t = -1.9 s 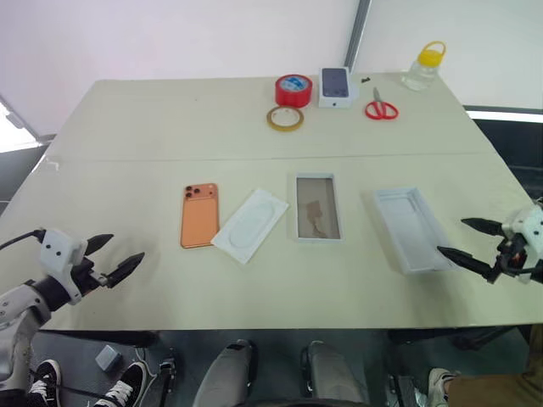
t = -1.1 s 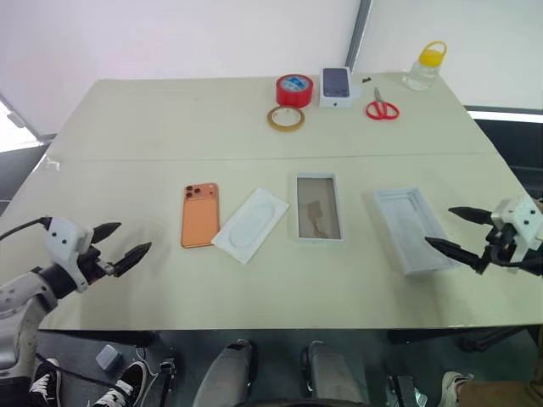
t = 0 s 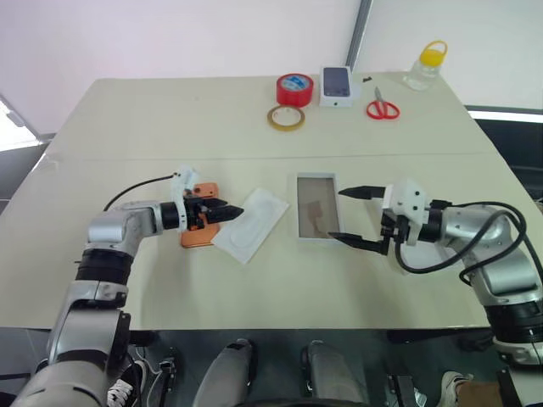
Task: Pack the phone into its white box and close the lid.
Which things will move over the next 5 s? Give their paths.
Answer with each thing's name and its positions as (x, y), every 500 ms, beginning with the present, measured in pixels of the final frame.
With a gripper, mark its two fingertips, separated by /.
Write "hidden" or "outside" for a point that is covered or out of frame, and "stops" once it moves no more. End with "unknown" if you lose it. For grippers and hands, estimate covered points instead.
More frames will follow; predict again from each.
white insert tray: (250, 226) (250, 226) (253, 230) (254, 231) (250, 210) (254, 192) (266, 193) (282, 201) (286, 216) (287, 220) (289, 220)
white box base with brown interior: (318, 208) (318, 208) (318, 208) (318, 208) (318, 208) (306, 210) (293, 217) (290, 220) stops
left gripper: (228, 203)/(244, 210) (236, 208)/(251, 216) (240, 219)/(250, 222) (240, 223)/(246, 223) (235, 206)/(240, 205) (236, 192)/(241, 190) (247, 193)/(252, 190) (262, 200)/(268, 198) (272, 209)/(278, 206) (244, 196)/(267, 198) (207, 189)/(234, 198)
right gripper: (338, 192)/(327, 233) (336, 191)/(324, 231) (335, 187)/(322, 227) (332, 187)/(319, 227) (316, 213)/(311, 246) (301, 237)/(298, 248) (306, 235)/(302, 248) (333, 219)/(327, 243) (343, 202)/(335, 227) (316, 196)/(311, 210) (291, 206)/(288, 210)

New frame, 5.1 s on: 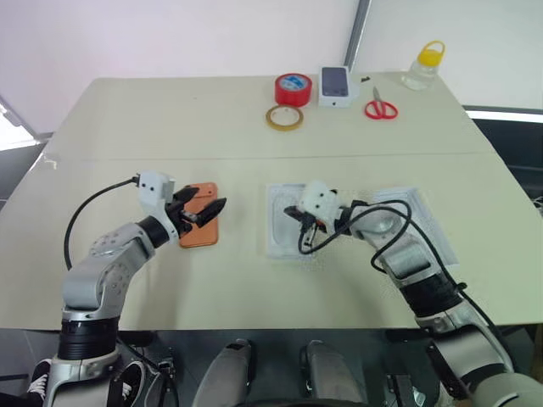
orange phone: (199, 215) (199, 215) (199, 215) (199, 215) (201, 215) (207, 211) (209, 208) (208, 211) (204, 216) (202, 219) (202, 220)
white box lid with orange phone print: (414, 230) (414, 230) (414, 230) (414, 230) (414, 230) (414, 230) (413, 230) (409, 228) (403, 227) stops
left gripper: (199, 188)/(227, 198) (200, 188)/(227, 198) (181, 194)/(205, 193) (183, 202)/(196, 201) (190, 207)/(197, 206) (207, 206)/(215, 205) (210, 211)/(217, 209) (210, 215)/(217, 214) (208, 214)/(215, 213) (206, 217)/(213, 216) (205, 222)/(213, 220)
right gripper: (286, 209)/(283, 210) (292, 220)/(290, 223) (275, 190)/(273, 192) (242, 203)/(240, 206) (222, 211)/(220, 215) (223, 216)/(221, 219) stops

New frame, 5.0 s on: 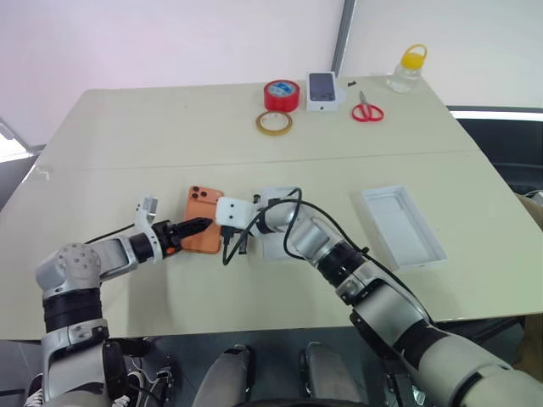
orange phone: (202, 220) (203, 218) (204, 217) (204, 206) (224, 209) (222, 205) (224, 187) (241, 198) (258, 209) (264, 215) (271, 217)
white insert tray: (284, 222) (284, 222) (284, 222) (288, 220) (286, 220) (288, 220) (266, 214) (266, 215) (265, 216) (265, 216) (271, 217)
white box base with brown interior: (284, 224) (284, 224) (284, 224) (288, 221) (286, 220) (288, 221) (266, 215) (266, 216) (265, 217) (265, 217) (271, 218)
white box lid with orange phone print: (402, 226) (402, 226) (402, 226) (409, 227) (409, 227) (414, 230) stops
left gripper: (205, 222)/(213, 220) (206, 225)/(213, 223) (205, 228)/(211, 226) (205, 216)/(210, 214) (227, 220)/(232, 218) (225, 216)/(231, 214) (227, 198)/(233, 196) (236, 203)/(245, 201) (245, 208)/(256, 206) (237, 210)/(245, 209) (229, 205)/(233, 205)
right gripper: (222, 217)/(221, 220) (223, 217)/(221, 220) (223, 217)/(221, 220) (242, 194)/(235, 224) (286, 245)/(287, 270) (288, 253)/(287, 257) (262, 246)/(260, 250) (278, 232)/(274, 245) (293, 218)/(287, 240) (298, 209)/(294, 226) (301, 209)/(298, 211)

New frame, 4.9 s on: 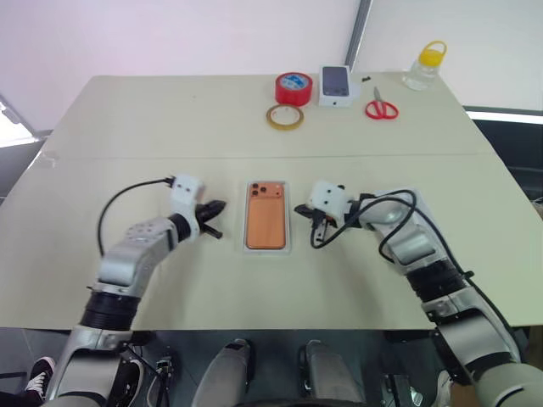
orange phone: (266, 215) (291, 221) (316, 227) (327, 229) stops
white insert tray: (266, 216) (291, 222) (316, 227) (327, 229) stops
white box base with brown interior: (266, 217) (291, 222) (316, 228) (328, 230) stops
left gripper: (223, 203)/(227, 203) (254, 213)/(258, 213) (285, 222)/(289, 223) (298, 226)/(302, 228) (275, 219)/(280, 221) (241, 207)/(256, 222) (227, 199)/(246, 228) (232, 197)/(249, 232) (240, 201)/(259, 235) (244, 203)/(263, 237) (244, 203)/(263, 236)
right gripper: (296, 208)/(294, 209) (318, 216)/(316, 218) (341, 224)/(339, 227) (351, 227)/(349, 230) (359, 218)/(357, 220) (383, 205)/(366, 220) (405, 209)/(375, 229) (412, 231)/(381, 245) (407, 231)/(380, 242) (390, 233)/(381, 238) (381, 228)/(376, 227)

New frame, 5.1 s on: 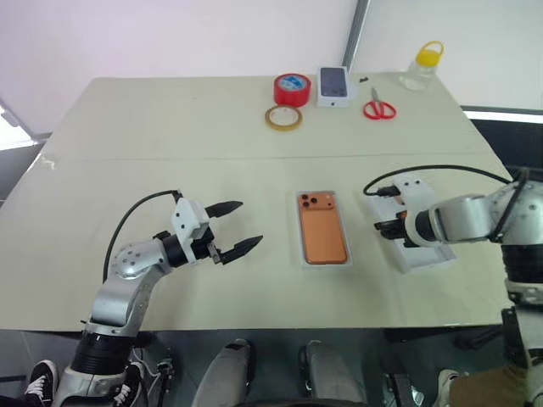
white box lid with orange phone print: (411, 227) (380, 153) (289, 153) (270, 218) (285, 217) (316, 223) (322, 225) (325, 226) (330, 227) (334, 227) (334, 228)
left gripper: (243, 203)/(263, 236) (244, 199)/(264, 232) (235, 184)/(258, 212) (238, 193)/(258, 215) (270, 219)/(274, 220) (307, 213)/(312, 214) (288, 209)/(292, 209) (280, 216)/(284, 217) (291, 219)/(295, 220) (302, 222)/(306, 222) (305, 217)/(310, 218)
right gripper: (379, 226)/(374, 225) (353, 159)/(349, 158) (286, 159)/(282, 154) (267, 217)/(262, 215) (278, 209)/(273, 205) (341, 181)/(337, 177) (354, 192)/(351, 193) (355, 200)/(352, 202) (357, 205)/(354, 207) (359, 209)/(356, 211) (355, 212)/(352, 216)

